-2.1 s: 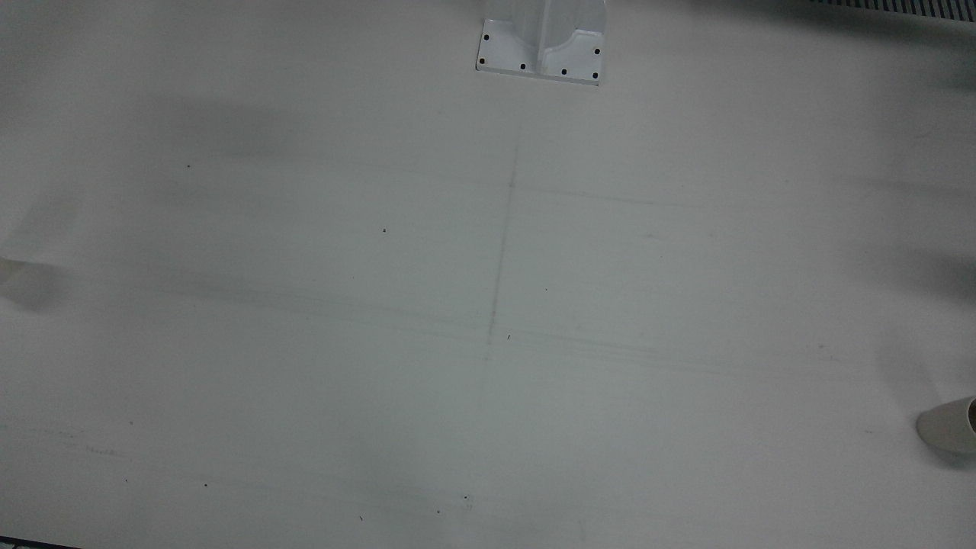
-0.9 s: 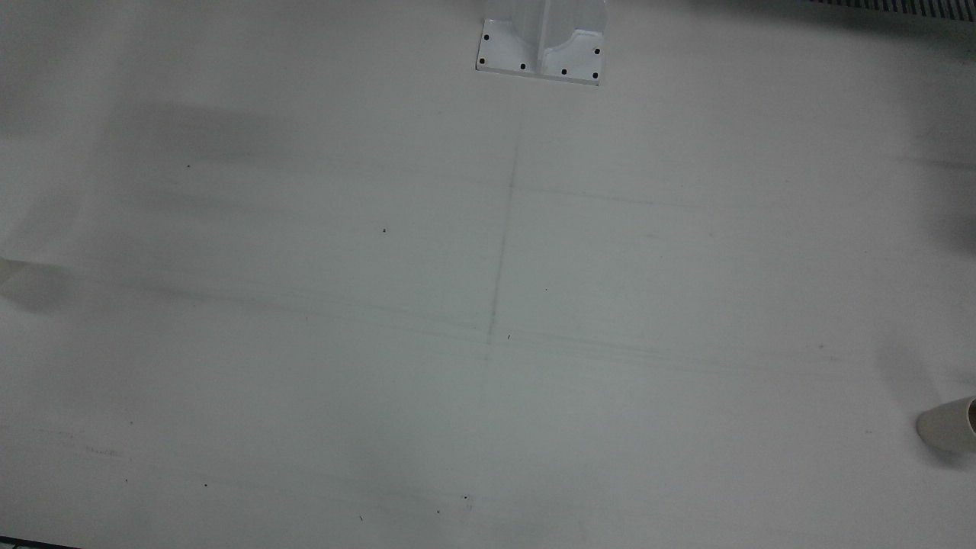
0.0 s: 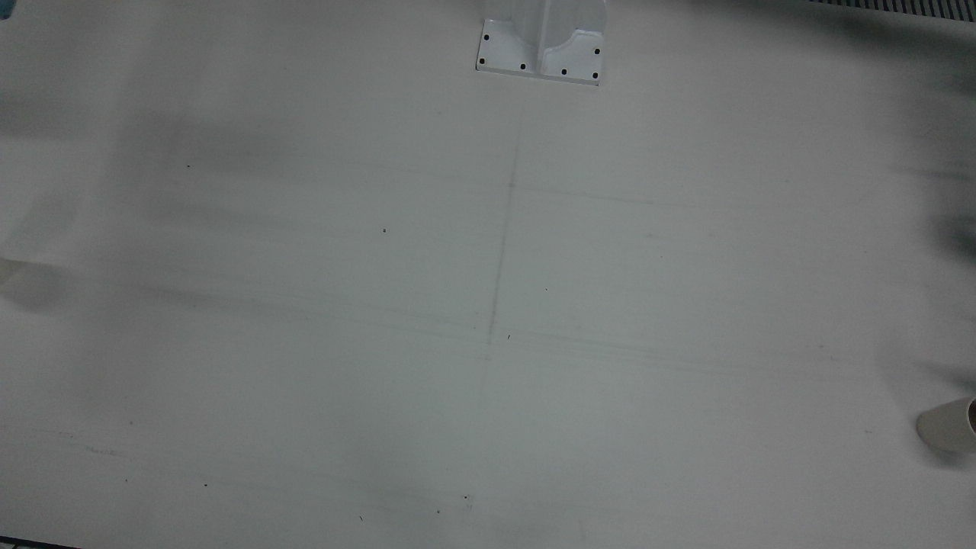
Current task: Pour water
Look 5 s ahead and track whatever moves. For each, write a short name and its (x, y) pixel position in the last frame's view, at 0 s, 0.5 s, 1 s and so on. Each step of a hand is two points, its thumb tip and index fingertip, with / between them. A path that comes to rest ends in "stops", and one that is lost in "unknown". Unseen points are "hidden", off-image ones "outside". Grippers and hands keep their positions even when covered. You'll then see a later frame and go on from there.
grey-beige cup: (956, 425) (956, 425) (956, 425) (956, 425) (955, 424) (950, 418) (945, 413) (942, 412) (943, 413) (939, 407) (919, 382)
right robot hand: outside outside (971, 351)/(974, 454) (957, 355)/(974, 454) (942, 358)/(971, 453) (930, 358)/(957, 447) (917, 358)/(943, 442) (913, 370)/(936, 440) (913, 384)/(936, 441) (907, 380)/(929, 435) (879, 349)/(906, 412)

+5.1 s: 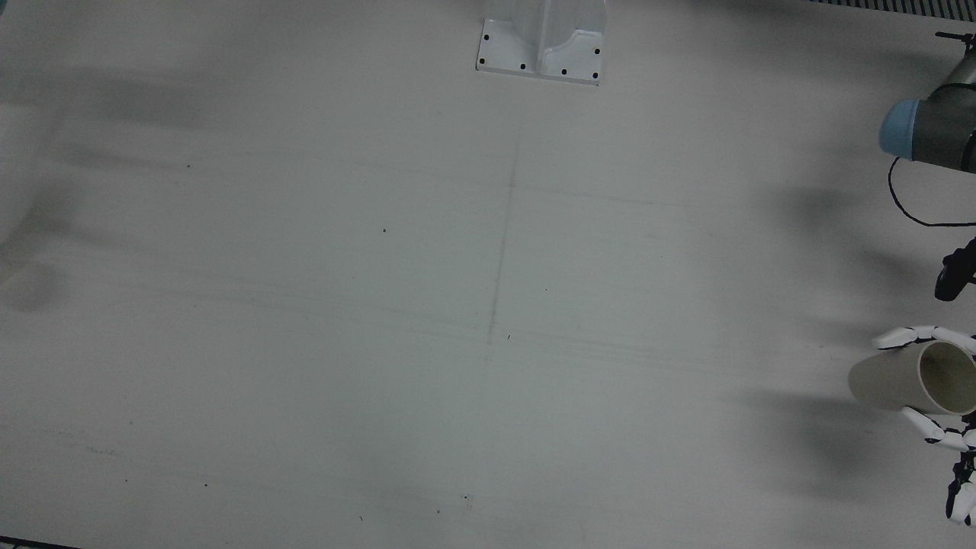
grey-beige cup: (917, 378) (923, 370) (930, 363) (940, 361) (948, 364) (949, 366) (911, 367) (725, 312) (560, 262) (496, 235) (433, 208)
white cup: (3, 270) (3, 270) (3, 270) (2, 269) hidden hidden hidden hidden hidden hidden (273, 207)
left robot hand: outside outside outside (18, 230)/(0, 290) outside outside outside outside outside outside (282, 180)/(273, 250)
right robot hand: (875, 345)/(903, 409) (883, 335)/(911, 403) (891, 325)/(918, 397) (904, 323)/(933, 397) (914, 327)/(943, 400) (915, 329)/(944, 401) (867, 329)/(896, 405) (691, 277)/(699, 344) (535, 230)/(525, 288) (480, 208)/(464, 260) (426, 186)/(402, 233)

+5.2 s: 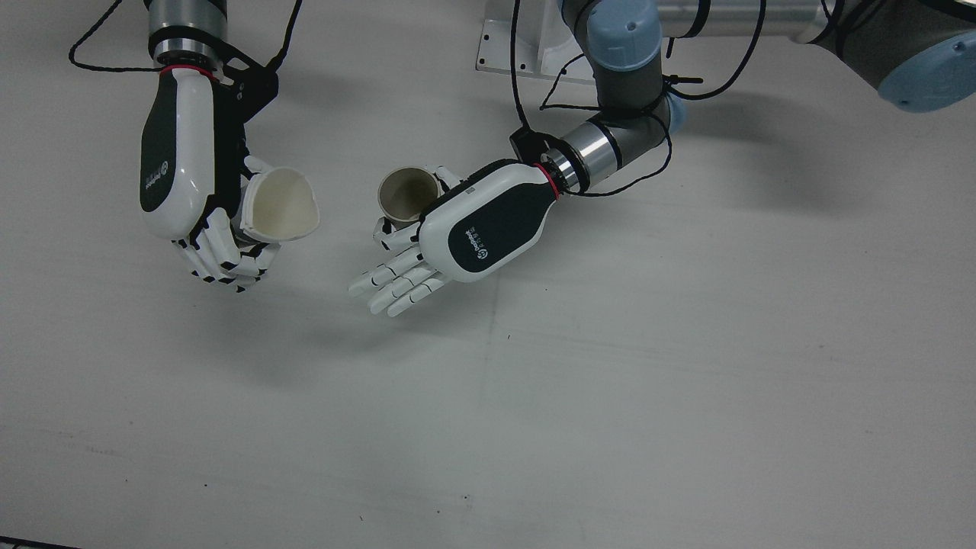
grey-beige cup: (410, 198) (418, 225) (426, 253) (568, 313) (667, 341) (766, 370) (864, 398) (889, 415) (893, 419) (897, 423) (900, 425)
white cup: (273, 207) (293, 201) (313, 194) (90, 154) hidden hidden hidden hidden hidden hidden hidden
left robot hand: (282, 180)/(273, 250) (301, 173)/(294, 243) (319, 167)/(316, 235) (142, 185)/(110, 198) outside outside outside outside outside outside outside
right robot hand: (406, 178)/(380, 223) (415, 200)/(389, 250) (425, 221)/(397, 277) (536, 276)/(536, 342) (634, 309)/(638, 370) (731, 342)/(740, 398) (828, 375)/(841, 426) (852, 391)/(871, 441) (861, 379)/(903, 456) (871, 367)/(935, 471) (877, 358)/(956, 482)

